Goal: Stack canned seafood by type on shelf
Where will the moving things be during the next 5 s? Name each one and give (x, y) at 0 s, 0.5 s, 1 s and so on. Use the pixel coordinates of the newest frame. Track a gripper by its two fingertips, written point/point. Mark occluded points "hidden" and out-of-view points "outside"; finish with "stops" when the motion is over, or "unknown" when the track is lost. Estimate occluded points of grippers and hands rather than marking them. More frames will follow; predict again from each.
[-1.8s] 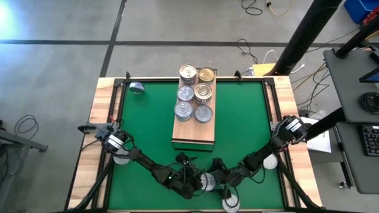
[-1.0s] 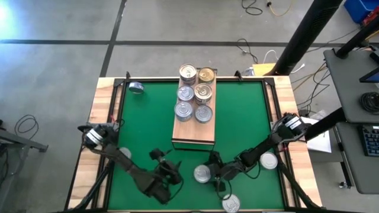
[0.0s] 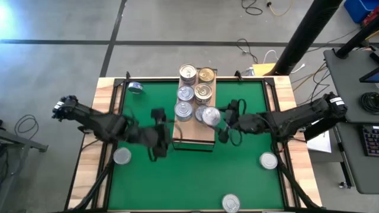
silver pull-tab can: (211, 117) (206, 112) stops
robot's left gripper: (177, 123)/(177, 138) (190, 98)/(188, 113) (192, 98)/(190, 112) (199, 99)/(195, 113) (207, 102)/(205, 113) (206, 108)/(206, 109) (208, 111)/(208, 112) (207, 112)/(207, 112) (208, 110)/(208, 110) (210, 105)/(210, 108) (190, 98)/(189, 104)
robot's right gripper: (208, 124)/(213, 110) (205, 115)/(212, 102) (200, 117)/(208, 106) (199, 119)/(207, 107) (199, 120)/(207, 108) (199, 120)/(207, 108) (202, 122)/(210, 109) (207, 127)/(213, 114) (209, 127)/(216, 114) (211, 129)/(218, 115) (212, 131)/(218, 117)

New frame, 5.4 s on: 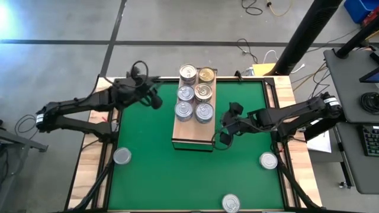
blue-label tuna can: hidden (135, 88) hidden hidden (137, 96) hidden hidden hidden (170, 175) (170, 180) (171, 183)
robot's left gripper: (163, 78)/(166, 82) (148, 80)/(152, 84) (136, 82)/(138, 93) (135, 83)/(135, 94) (139, 83)/(139, 94) (138, 89)/(140, 99) (139, 106)/(142, 115) (143, 127)/(144, 138) (161, 161)/(162, 174) (165, 187)/(164, 201) (154, 183)/(156, 196)
robot's right gripper: (215, 131)/(221, 116) (217, 126)/(223, 112) (220, 129)/(225, 114) (223, 133)/(227, 119) (223, 133)/(227, 118) (223, 133)/(226, 118) (223, 133)/(226, 118) (225, 132)/(230, 116) (219, 175)/(219, 156) (205, 201)/(203, 181) (182, 198)/(182, 179)

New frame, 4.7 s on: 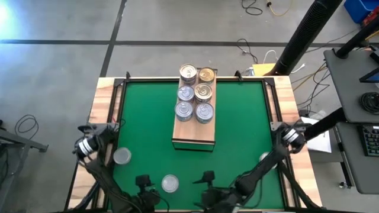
blue-label tuna can: (170, 183) (171, 183) (173, 182) (174, 181) (176, 180) (177, 177) (195, 177) (208, 151) (214, 133) (213, 132) (210, 133)
robot's left gripper: (155, 185)/(157, 199) (156, 177)/(159, 189) (163, 170)/(167, 181) (168, 168)/(173, 179) (169, 169)/(175, 181) (172, 171)/(178, 183) (155, 180)/(161, 194) (163, 177)/(170, 191) (167, 166)/(175, 179) stops
robot's right gripper: (194, 202)/(193, 183) (178, 192)/(179, 175) (175, 191)/(174, 174) (175, 188)/(173, 172) (178, 183)/(177, 168) (180, 183)/(179, 169) (195, 189)/(193, 175) (210, 148)/(208, 147) (218, 129)/(209, 133) (219, 126)/(210, 129) (215, 129)/(205, 130)

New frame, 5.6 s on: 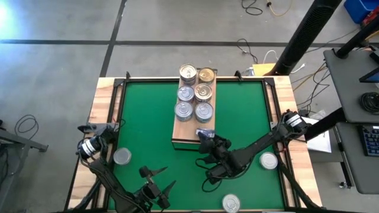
blue-label tuna can: (205, 134) (205, 136) (205, 139) stops
robot's left gripper: (167, 167)/(175, 180) (167, 168)/(175, 181) (167, 170)/(174, 183) (167, 171)/(174, 184) (172, 163)/(180, 175) (175, 146)/(179, 159) (195, 136)/(195, 150) (201, 131)/(199, 145) (204, 133)/(202, 144) (203, 137)/(202, 142) (203, 136)/(202, 141)
robot's right gripper: (210, 134)/(200, 133) (211, 135)/(199, 136) (211, 141)/(200, 143) (210, 142)/(199, 143) (210, 141)/(199, 143) (210, 141)/(199, 142) (210, 140)/(200, 141) (210, 139)/(199, 141) (210, 139)/(199, 141) (210, 139)/(199, 141) (210, 142)/(200, 143)

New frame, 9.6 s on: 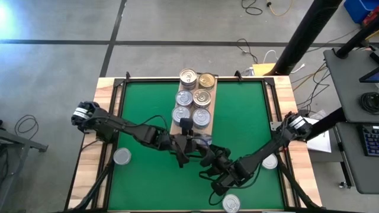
silver pull-tab can: (231, 203) (231, 203) (231, 203) (231, 203) hidden hidden hidden (231, 203) (223, 200) (198, 191) (196, 190)
robot's left gripper: (201, 134)/(200, 140) (198, 136)/(197, 142) (198, 134)/(197, 145) (192, 134)/(190, 147) (184, 150)/(182, 164) (179, 195)/(175, 211) outside outside (166, 211)/outside (171, 198)/(173, 211) (171, 185)/(173, 198)
robot's right gripper: (208, 145)/(199, 146) (208, 147)/(208, 135) (205, 148)/(209, 128) (201, 147)/(205, 128) (204, 159)/(203, 149) (216, 193)/(215, 187) outside outside (234, 206)/(234, 206) (201, 194)/(201, 194) (207, 190)/(207, 186)

